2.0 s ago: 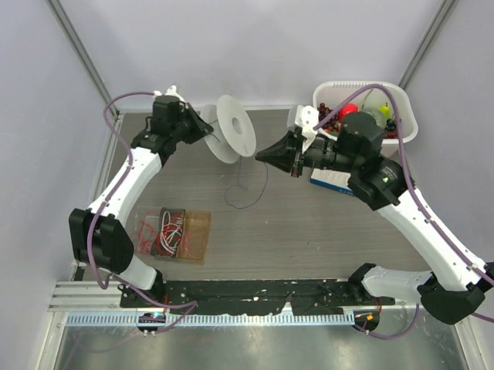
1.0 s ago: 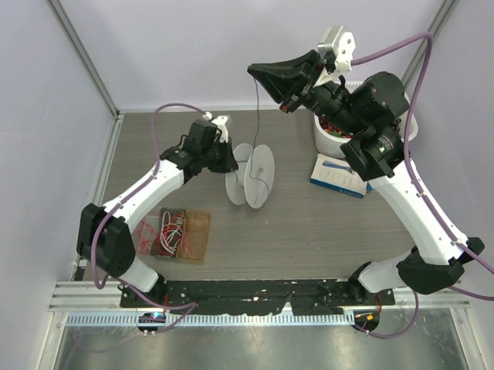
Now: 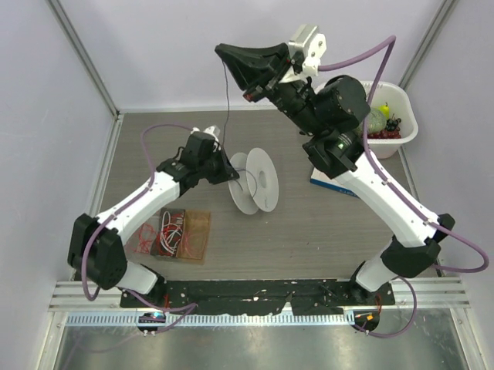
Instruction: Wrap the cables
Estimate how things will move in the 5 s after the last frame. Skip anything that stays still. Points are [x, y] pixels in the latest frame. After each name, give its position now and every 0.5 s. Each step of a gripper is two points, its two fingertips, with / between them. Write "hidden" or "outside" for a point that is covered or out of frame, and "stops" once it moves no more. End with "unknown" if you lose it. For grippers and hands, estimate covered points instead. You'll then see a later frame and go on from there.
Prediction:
white plastic spool: [253, 181] [263, 190] [270, 204] [248, 168] [226, 129] [187, 88] [160, 73] [189, 81] [246, 122] [266, 145] [277, 165]
thin purple cable: [231, 143] [231, 123] [269, 113] [294, 93] [290, 88] [255, 85] [214, 105] [218, 122] [235, 138] [250, 147] [259, 149]
robot's left gripper: [237, 175]/[237, 174] [246, 181]/[247, 182] [251, 192]/[252, 193] [224, 165]/[224, 165] [198, 128]/[198, 128] [162, 97]/[162, 97] [142, 85]/[142, 85] [170, 90]/[170, 90] [230, 123]/[230, 123] [244, 138]/[245, 138] [258, 150]/[258, 150]
robot's right gripper: [218, 46]/[218, 46] [234, 8]/[234, 8] outside outside [384, 47]/[384, 47] [361, 87]/[361, 87] [293, 156]/[293, 156] [258, 178]/[258, 178] [220, 160]/[220, 160] [237, 109]/[237, 109] [233, 96]/[233, 96]

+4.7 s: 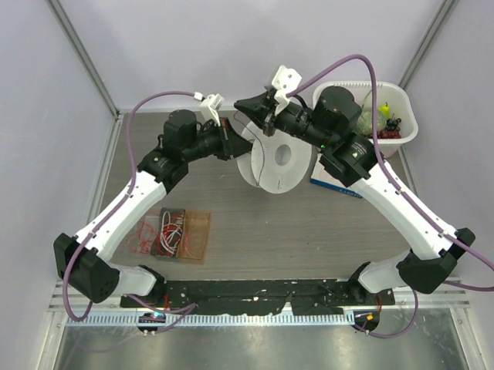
white plastic spool: [274, 156] [280, 174] [284, 186] [274, 162] [247, 122] [230, 111] [215, 99] [220, 101] [239, 112] [241, 121] [243, 126]
thin purple cable: [255, 151] [264, 147] [274, 141] [282, 127] [263, 109] [245, 110] [230, 108] [229, 114] [237, 122] [238, 123] [241, 127]
robot's left gripper: [253, 145]/[254, 145] [267, 161]/[267, 161] [265, 179]/[265, 179] [250, 155]/[250, 155] [218, 122]/[218, 122] [200, 106]/[200, 106] [187, 95]/[187, 94] [186, 95]/[186, 95] [219, 113]/[220, 112] stops
robot's right gripper: [236, 103]/[236, 103] [233, 84]/[233, 84] [274, 60]/[274, 60] [320, 60]/[320, 60] [329, 73]/[329, 73] [320, 99]/[320, 99] [294, 126]/[294, 126] [248, 149]/[248, 149] [223, 143]/[223, 143] [220, 123]/[220, 123] [224, 126]/[224, 126]

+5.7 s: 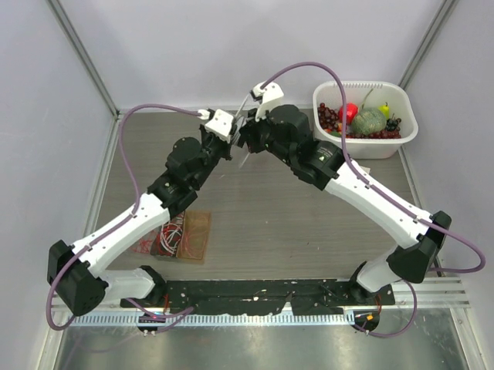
white plastic spool: [249, 133] [244, 141] [239, 149] [233, 155] [229, 138] [226, 125] [230, 121] [233, 116] [234, 115] [231, 115] [230, 116]
robot's left gripper: [233, 124]/[234, 124] [248, 143]/[248, 143] [249, 160]/[249, 161] [235, 159]/[236, 160] [231, 142]/[231, 142] [229, 132]/[229, 133] [222, 128]/[224, 133] [222, 129]/[224, 136] [221, 124]/[223, 131] [218, 116]/[221, 124] [205, 107]/[217, 128]
robot's right gripper: [245, 128]/[245, 128] [262, 139]/[262, 139] [262, 157]/[262, 157] [246, 158]/[246, 158] [239, 142]/[239, 142] [237, 133]/[237, 133] [251, 123]/[251, 123] [253, 122]/[253, 122] [253, 122]/[255, 123] [251, 121]/[257, 126] [254, 115]/[264, 120]

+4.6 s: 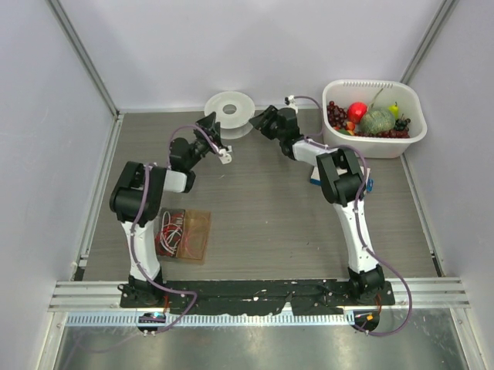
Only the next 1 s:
robot's left gripper: [216, 114]/[220, 123] [196, 99]/[213, 125] [175, 115]/[201, 129]
robot's right gripper: [250, 121]/[257, 127] [257, 106]/[270, 110] [317, 107]/[341, 104]

